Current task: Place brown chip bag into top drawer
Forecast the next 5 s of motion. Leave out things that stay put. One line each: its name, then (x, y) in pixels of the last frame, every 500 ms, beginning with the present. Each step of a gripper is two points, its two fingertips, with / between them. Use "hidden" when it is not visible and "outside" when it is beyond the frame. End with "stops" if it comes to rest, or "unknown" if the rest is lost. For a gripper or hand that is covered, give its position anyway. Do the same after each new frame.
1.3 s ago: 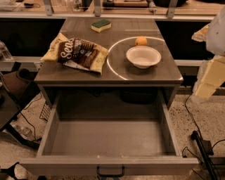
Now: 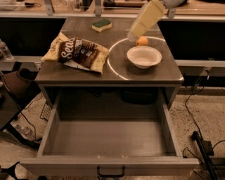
brown chip bag: (77, 54) (77, 54) (77, 54) (77, 54) (77, 54) (77, 54) (77, 54) (76, 54) (76, 54) (77, 55) (82, 57)
robot gripper: (130, 39)/(138, 0) (94, 31)/(104, 0) (79, 28)/(89, 0) (75, 42)/(88, 11) (73, 57)/(88, 29) (69, 64)/(83, 39) (70, 63)/(79, 47) (72, 60)/(77, 53) (72, 59)/(76, 53) (73, 59)/(78, 53) (79, 58)/(83, 53)

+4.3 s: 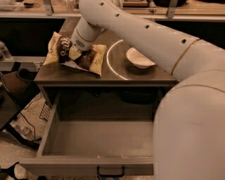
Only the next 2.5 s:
brown chip bag: (76, 54) (80, 56) (89, 72) (100, 92) (114, 109) (131, 113)
robot gripper: (72, 59)/(76, 53) (77, 59)/(81, 53) (85, 73)/(89, 68) (97, 94)/(101, 89) (110, 110)/(114, 105) (127, 113)/(130, 108)

